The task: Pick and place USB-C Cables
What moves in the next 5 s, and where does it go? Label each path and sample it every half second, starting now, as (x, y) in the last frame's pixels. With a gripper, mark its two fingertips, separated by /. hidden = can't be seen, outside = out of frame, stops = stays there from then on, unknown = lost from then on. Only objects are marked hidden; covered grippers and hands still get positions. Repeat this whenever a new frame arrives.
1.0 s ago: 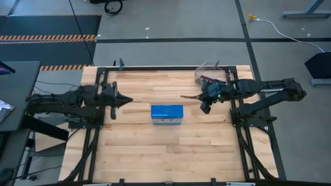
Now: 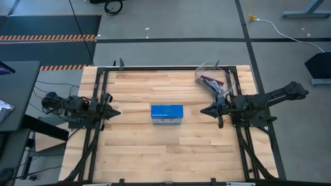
robot's left gripper: (121, 113)/(121, 113) (125, 114)/(125, 114) (128, 110)/(128, 110) (130, 105)/(130, 105) stops

